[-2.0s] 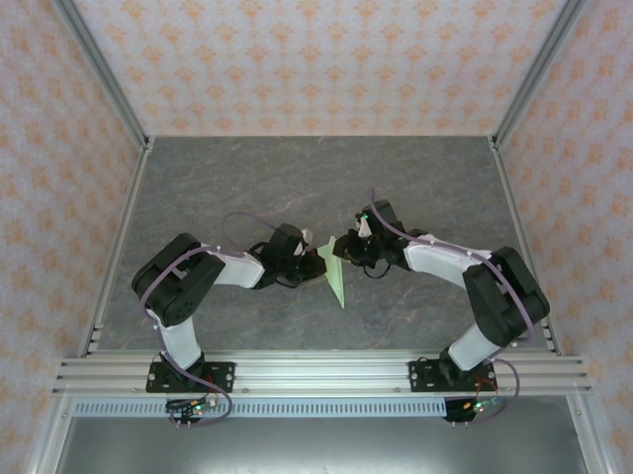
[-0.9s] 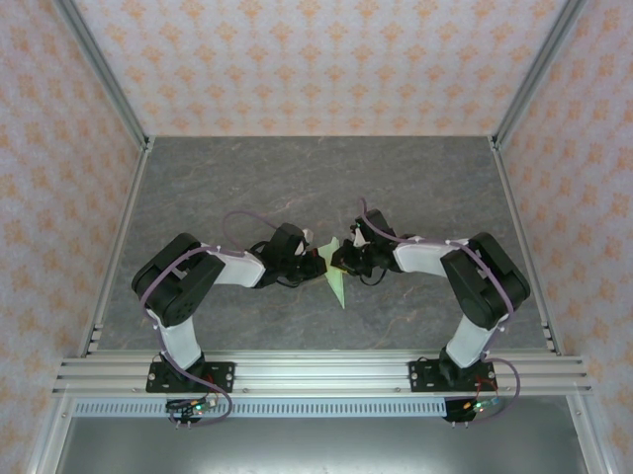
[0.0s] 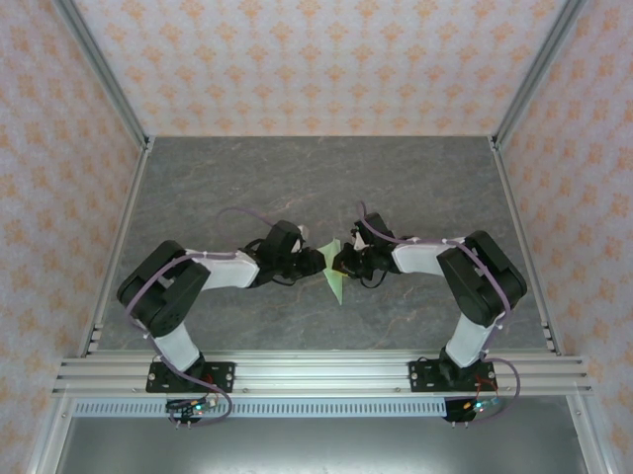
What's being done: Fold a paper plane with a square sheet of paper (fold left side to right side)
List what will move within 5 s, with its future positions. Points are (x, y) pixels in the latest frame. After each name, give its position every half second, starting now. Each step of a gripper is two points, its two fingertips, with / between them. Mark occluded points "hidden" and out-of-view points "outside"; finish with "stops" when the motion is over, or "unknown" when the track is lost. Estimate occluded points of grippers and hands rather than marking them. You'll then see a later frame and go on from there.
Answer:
robot's left gripper: (318, 267)/(325, 265) (323, 279)/(325, 278) (342, 286)/(342, 286) (345, 289)/(345, 289) (345, 295)/(346, 295) (345, 298)/(345, 298) (345, 299)/(345, 299) (350, 316)/(350, 316) (341, 292)/(341, 292) (348, 289)/(348, 289) (348, 297)/(348, 297)

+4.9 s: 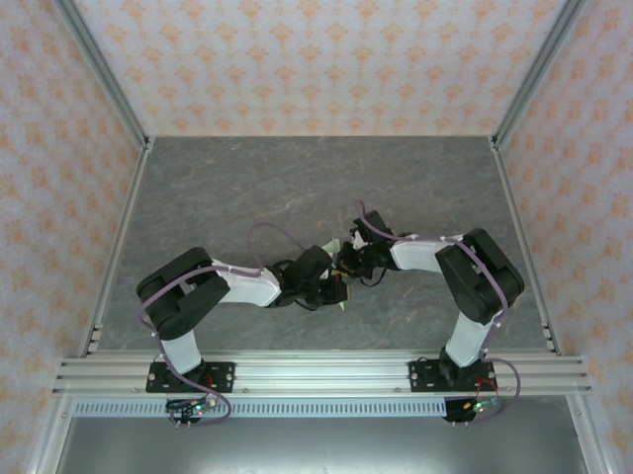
robot's left gripper: (347, 296)/(347, 296) (348, 298)/(348, 297) (347, 295)/(348, 295) (347, 295)/(348, 295) (347, 295)/(348, 295) (346, 301)/(346, 301) (344, 293)/(344, 293) (340, 260)/(340, 260) stops
robot's right gripper: (334, 269)/(336, 270) (333, 268)/(335, 269) (331, 265)/(334, 266) (331, 247)/(334, 248) (330, 232)/(333, 233) (343, 223)/(346, 225) (349, 269)/(349, 269) (346, 266)/(346, 266) (337, 272)/(337, 272) stops

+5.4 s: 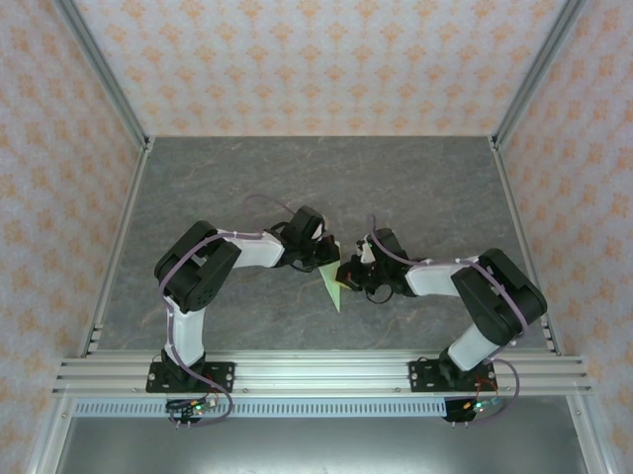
robot's left gripper: (338, 258)/(338, 258) (338, 258)/(338, 258) (338, 258)/(338, 258) (338, 259)/(338, 259) (338, 258)/(338, 258) (338, 258)/(338, 258) (338, 258)/(338, 258) (338, 259)/(338, 259) (338, 258)/(338, 258) (295, 217)/(307, 213) (225, 263)/(246, 255)
robot's right gripper: (334, 279)/(335, 279) (330, 286)/(330, 286) (329, 288)/(329, 288) (327, 299)/(327, 300) (339, 284)/(339, 284) (337, 274)/(337, 274) (330, 279)/(330, 279) (326, 286)/(326, 287) (325, 312)/(326, 312) (331, 265)/(346, 266) (313, 267)/(334, 262)

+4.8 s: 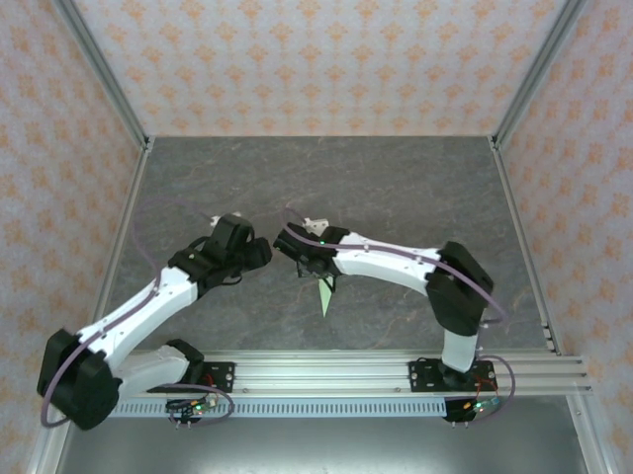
green paper plane: (329, 275) (329, 275) (329, 274) (327, 274) (330, 278) (340, 284) (340, 284) (340, 284) (341, 284) stops
robot's left gripper: (247, 255)/(265, 249) (216, 274)/(238, 266) (216, 276)/(238, 268) (215, 277)/(238, 268) stops
robot's right gripper: (310, 263)/(332, 260) (318, 270)/(336, 265) (325, 272)/(336, 269) (336, 264)/(336, 264) (341, 272)/(341, 272) (358, 269)/(367, 268) (327, 290)/(339, 284) (336, 294)/(349, 287) (338, 295)/(352, 288) (338, 299)/(354, 290) (341, 300)/(355, 292)

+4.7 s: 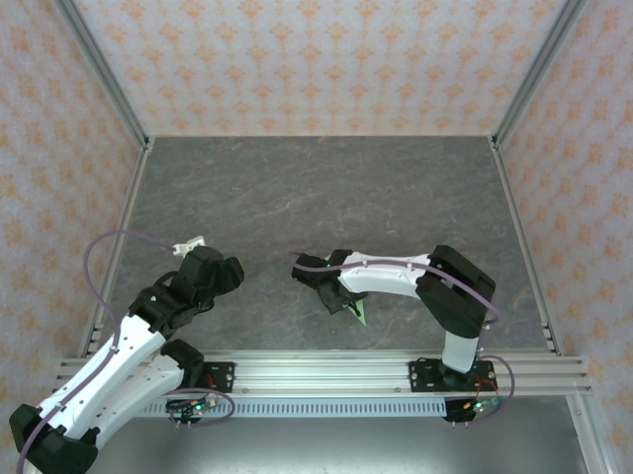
green paper plane: (345, 284) (347, 284) (350, 283) (352, 279) (363, 275) (365, 274) (364, 274) (360, 245) (355, 235) stops
robot's left gripper: (211, 275)/(234, 266) (211, 275)/(234, 266) (211, 275)/(234, 266) (211, 275)/(235, 266) (211, 275)/(235, 266) (211, 275)/(235, 266) (211, 275)/(235, 266) (213, 274)/(237, 266) (216, 276)/(247, 267) stops
robot's right gripper: (339, 301)/(355, 292) (344, 298)/(356, 291) (348, 292)/(359, 286) (356, 287)/(357, 286) (365, 277)/(366, 277) (365, 278)/(369, 277) (365, 279)/(370, 278) (363, 258)/(365, 258) (350, 239)/(351, 239) (349, 242)/(355, 242) (352, 242)/(361, 242)

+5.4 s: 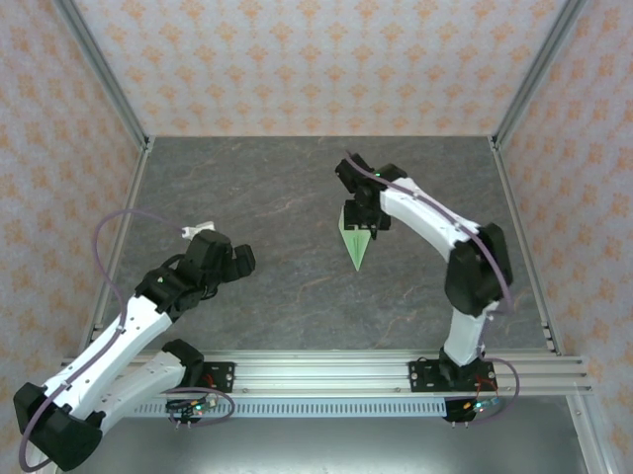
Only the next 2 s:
robot's left gripper: (208, 264)/(245, 254) (179, 233)/(217, 221) (166, 240)/(202, 230) (179, 229)/(214, 221) (184, 224)/(219, 218)
robot's right gripper: (354, 226)/(375, 225) (422, 214)/(462, 222) (447, 239)/(482, 251) (432, 220)/(466, 230) (429, 216)/(462, 225)

